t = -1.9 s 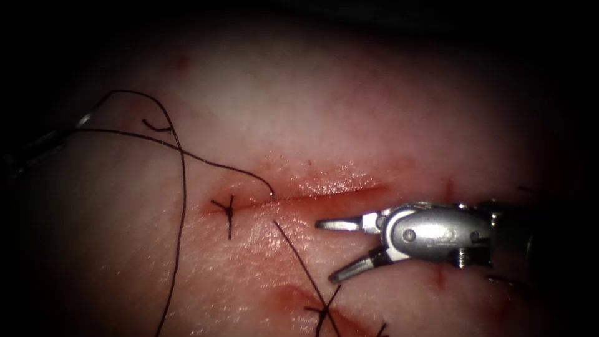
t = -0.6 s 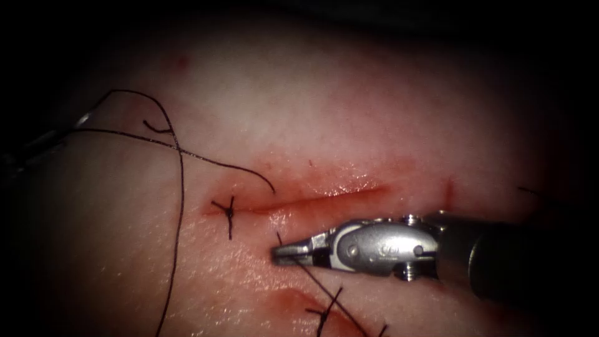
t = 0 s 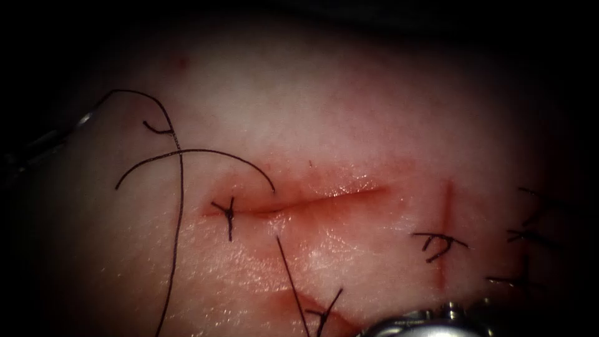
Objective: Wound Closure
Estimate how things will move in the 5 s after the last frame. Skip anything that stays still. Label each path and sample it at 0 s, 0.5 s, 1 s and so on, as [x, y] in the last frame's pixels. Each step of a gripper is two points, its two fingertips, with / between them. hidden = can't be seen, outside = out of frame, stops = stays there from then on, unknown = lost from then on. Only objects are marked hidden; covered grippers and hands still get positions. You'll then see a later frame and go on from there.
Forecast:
black suture thread: [195, 198] [200, 200] [186, 197] [188, 197] [191, 200] [197, 211] [199, 207] [201, 206] [204, 205] stops
curved suture needle: [83, 121] [83, 121] [58, 113] [73, 109] [83, 114] [85, 138] [80, 154] [69, 164] [68, 162] stops
left gripper: [67, 130]/[70, 136] [67, 130]/[70, 136] [42, 125]/[45, 130] [59, 119]/[62, 124] [71, 121]/[74, 127] [72, 147]/[75, 154] [74, 176]/[67, 178] [102, 234]/[63, 220] [170, 249]/[152, 278] [238, 263]/[241, 336] [310, 286]/[316, 336]
right gripper: [309, 336]/[311, 336] outside outside [362, 231]/[374, 286] [285, 138]/[273, 192] [251, 128]/[239, 169] [241, 118]/[238, 126] [265, 106]/[261, 116] [326, 74]/[317, 92] [387, 41]/[373, 68] [381, 70]/[368, 100]

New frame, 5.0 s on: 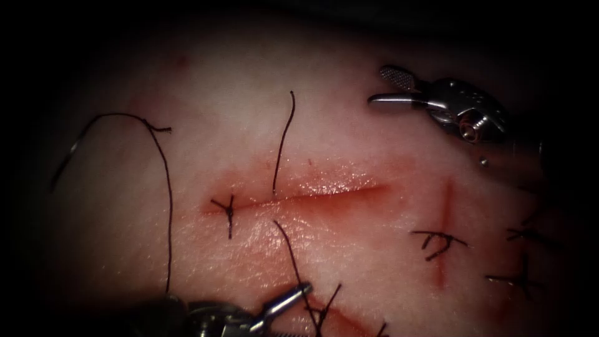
black suture thread: [208, 204] [208, 204] [208, 204] [208, 204] [216, 209] [237, 220] [241, 223] [241, 223] [248, 219] [252, 213] [247, 210]
left gripper: [310, 286]/[316, 336] [286, 297]/[296, 336] [288, 303]/[298, 336] [322, 295]/[331, 326] [330, 285]/[332, 296] [302, 251]/[304, 262] [296, 244]/[297, 254] [294, 243]/[295, 254] [297, 228]/[301, 269] [305, 225]/[312, 286] [343, 241]/[351, 290]
right gripper: [381, 70]/[368, 100] [377, 89]/[365, 119] [375, 90]/[364, 121] [374, 99]/[361, 130] [355, 125]/[347, 163] [313, 175]/[314, 232] [282, 179]/[286, 237] [264, 184]/[264, 203] [259, 167]/[258, 176] [249, 146]/[248, 154] [236, 140]/[235, 147]

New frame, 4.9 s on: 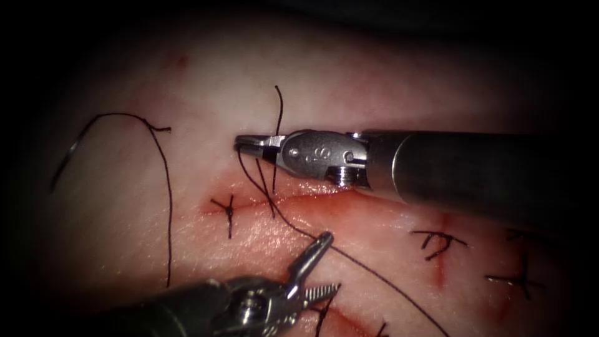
black suture thread: [247, 210] [247, 210] [247, 210] [247, 211] [219, 217] [208, 222] [212, 221] [210, 218] [211, 215] [213, 212] [228, 210]
left gripper: [329, 236]/[339, 289] [399, 260]/[398, 294] [408, 274]/[409, 297] [418, 288]/[420, 299] [314, 317]/[316, 322] [176, 277]/[179, 285] [129, 242]/[132, 251] [125, 244]/[127, 254] [127, 230]/[129, 240] [133, 205]/[135, 214] [190, 204]/[192, 212]
right gripper: [236, 139]/[235, 147] [237, 140]/[236, 148] [236, 142]/[235, 149] [236, 143]/[235, 150] [256, 158]/[255, 166] [281, 170]/[279, 208] [260, 153]/[258, 196] [213, 123]/[212, 141] [192, 137]/[193, 146] [188, 182]/[191, 190] [173, 166]/[175, 175]

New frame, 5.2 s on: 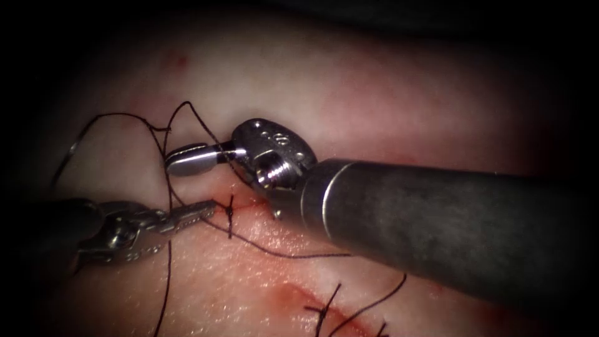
black suture thread: [234, 210] [245, 215] [250, 227] [247, 234] [244, 233] [241, 224] [238, 218] [240, 215] [240, 216] [241, 219] [241, 222]
left gripper: [213, 203]/[214, 212] [242, 223]/[243, 231] [240, 248]/[240, 257] [220, 245]/[220, 254] [213, 211]/[213, 220] [211, 174]/[211, 183] [211, 176]/[211, 185] [217, 198]/[217, 206] [216, 211]/[215, 219] [233, 218]/[232, 226] [250, 225]/[249, 234]
right gripper: [167, 160]/[168, 169] [136, 145]/[139, 166] [144, 131]/[145, 170] [197, 171]/[197, 214] [234, 221]/[247, 263] [238, 232]/[260, 265] [233, 217]/[254, 243] [235, 189]/[247, 206] [233, 171]/[235, 184] [225, 167]/[229, 189] [218, 162]/[222, 194]

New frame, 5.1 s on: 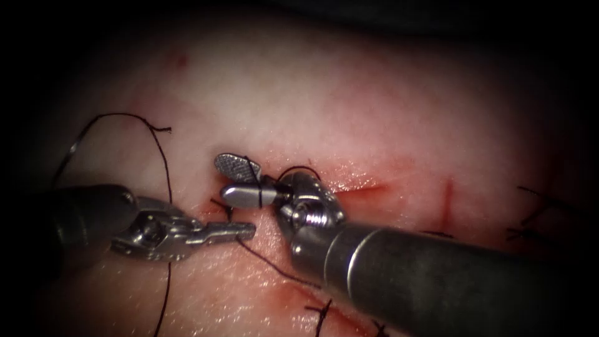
left gripper: [254, 227]/[253, 235] [270, 246]/[269, 255] [291, 237]/[290, 245] [293, 245]/[292, 254] [316, 237]/[315, 245] [315, 238]/[314, 246] [316, 231]/[315, 240] [314, 225]/[313, 234] [312, 219]/[311, 228] [295, 205]/[294, 214] [281, 202]/[280, 211]
right gripper: [216, 161]/[221, 195] [227, 180]/[218, 228] [267, 166]/[251, 209] [292, 185]/[275, 222] [317, 185]/[299, 219] [305, 181]/[287, 207] [302, 157]/[281, 183] [291, 143]/[268, 167] [279, 129]/[256, 151] [288, 144]/[270, 163] [277, 166]/[270, 173]

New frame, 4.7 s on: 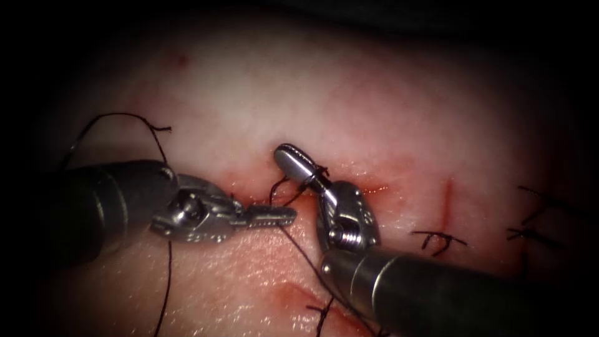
black suture thread: [243, 217] [238, 223] [248, 218] [257, 194] [254, 185] [246, 180] [239, 176] [232, 174] [216, 186] [194, 209] [202, 224]
left gripper: [295, 213]/[294, 221] [272, 196]/[271, 205] [263, 144]/[261, 155] [278, 59]/[276, 69] [273, 22]/[272, 31] [275, 12]/[274, 18] [280, 4]/[279, 8] [281, 0]/[280, 2] [258, 18]/[257, 23] [213, 100]/[211, 110] [200, 208]/[197, 221]
right gripper: [283, 146]/[276, 153] [273, 179]/[266, 186] [287, 233]/[280, 240] [302, 260]/[294, 267] [304, 271]/[297, 278] [297, 286]/[290, 294] [289, 303]/[281, 312] [283, 316]/[275, 324] [282, 319]/[273, 327] outside outside

